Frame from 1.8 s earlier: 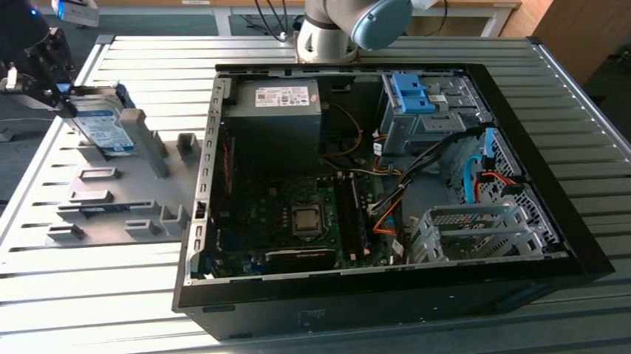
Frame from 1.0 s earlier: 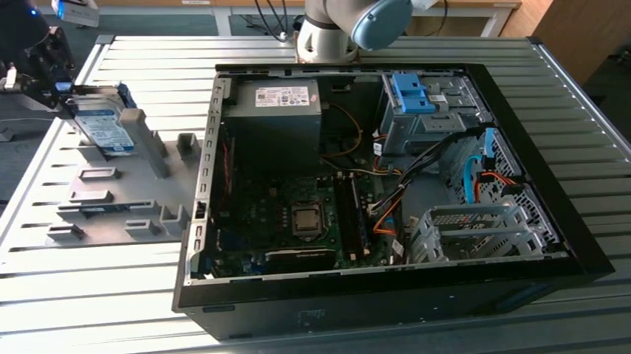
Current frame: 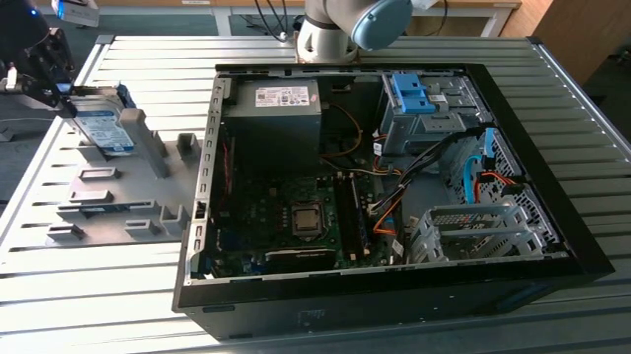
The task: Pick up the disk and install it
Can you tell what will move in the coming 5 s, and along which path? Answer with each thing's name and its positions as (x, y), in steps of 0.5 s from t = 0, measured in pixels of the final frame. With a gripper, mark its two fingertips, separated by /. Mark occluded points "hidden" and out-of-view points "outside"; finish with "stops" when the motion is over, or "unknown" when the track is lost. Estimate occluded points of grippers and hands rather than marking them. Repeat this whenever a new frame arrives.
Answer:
hard disk in blue caddy: (107, 122) (106, 121) (105, 119) (104, 117) (103, 116) (102, 116) (101, 114) (100, 112) (98, 109) (96, 106) (94, 104)
black robot gripper: (70, 116)/(76, 104) (69, 115)/(75, 103) (68, 113)/(74, 101) (66, 111)/(72, 99) (66, 111)/(72, 99) (66, 110)/(72, 98) (64, 108)/(70, 96) (62, 106)/(68, 94) (60, 103)/(66, 91) (58, 100)/(63, 88) (55, 97)/(61, 85)

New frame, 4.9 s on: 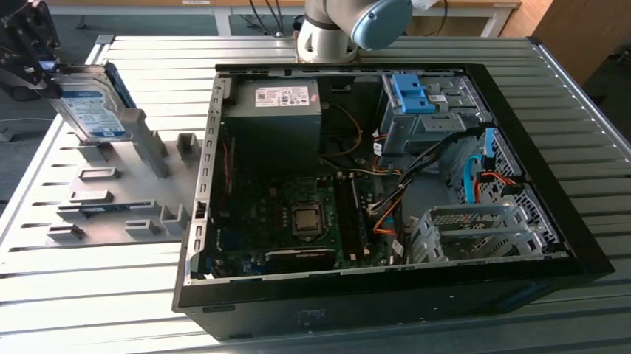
hard disk in blue caddy: (95, 104) (93, 102) (93, 101) (92, 99) (91, 97) (90, 96) (89, 95) (88, 93) stops
black robot gripper: (55, 97)/(61, 86) (54, 95)/(60, 83) (52, 94)/(58, 82) (51, 92)/(57, 81) (49, 90)/(55, 79) (48, 88)/(54, 76) (47, 87)/(53, 75) (45, 86)/(51, 74) stops

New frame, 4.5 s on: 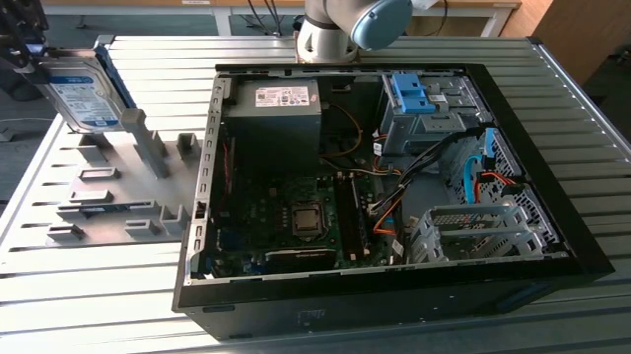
hard disk in blue caddy: (87, 90) (86, 89) (85, 88) (85, 88) (84, 87) (82, 84) (81, 82) (80, 80) stops
black robot gripper: (43, 83)/(49, 71) (43, 82)/(49, 70) (42, 81)/(48, 69) (41, 80)/(47, 68) (40, 79)/(46, 67) (38, 76)/(44, 64) (36, 73)/(42, 62) (35, 71)/(40, 59) (33, 69)/(39, 57) stops

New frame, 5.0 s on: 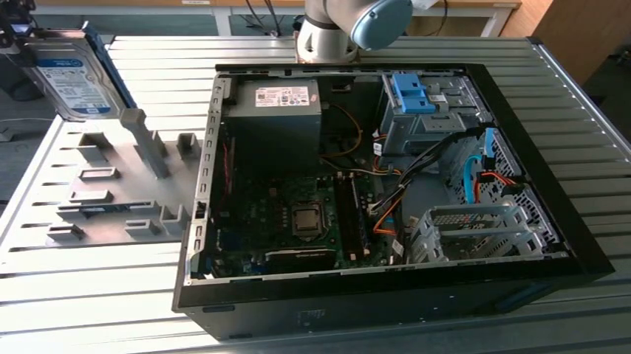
hard disk in blue caddy: (78, 76) (77, 74) (76, 73) (75, 71) (73, 69) (71, 66) (69, 62) (66, 58) (64, 54) stops
black robot gripper: (31, 66)/(36, 54) (29, 64)/(35, 52) (28, 62)/(34, 51) (27, 61)/(32, 49) (25, 59)/(31, 47) (22, 55)/(28, 43) (18, 50)/(24, 38) (14, 44)/(20, 33) (11, 40)/(17, 28) stops

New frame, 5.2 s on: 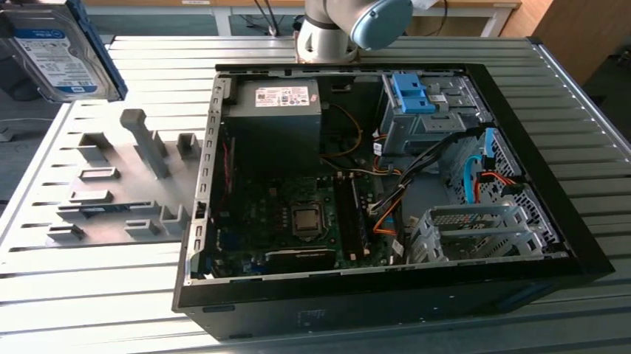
hard disk in blue caddy: (62, 51) (61, 49) (60, 48) (59, 46) (57, 43) (56, 41) (55, 39) (54, 37) (54, 36) (53, 34) (51, 31)
black robot gripper: (9, 37)/(15, 26) (7, 35)/(13, 23) (5, 32)/(11, 21) (4, 30)/(9, 18) (2, 27)/(8, 15) (0, 25)/(6, 13) outside outside outside outside outside

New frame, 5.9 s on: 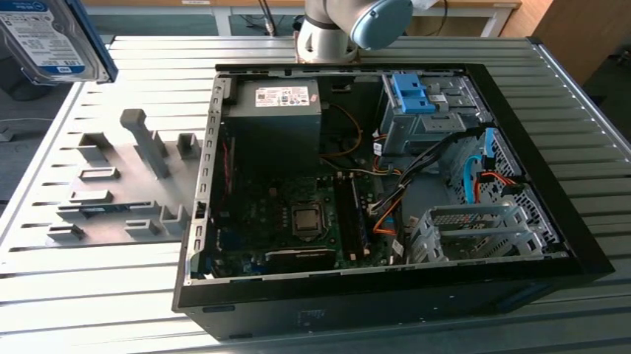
hard disk in blue caddy: (48, 28) (47, 25) (45, 23) (44, 20) (42, 18) (40, 13) (38, 10) (36, 7) (35, 5) (33, 3) (31, 0)

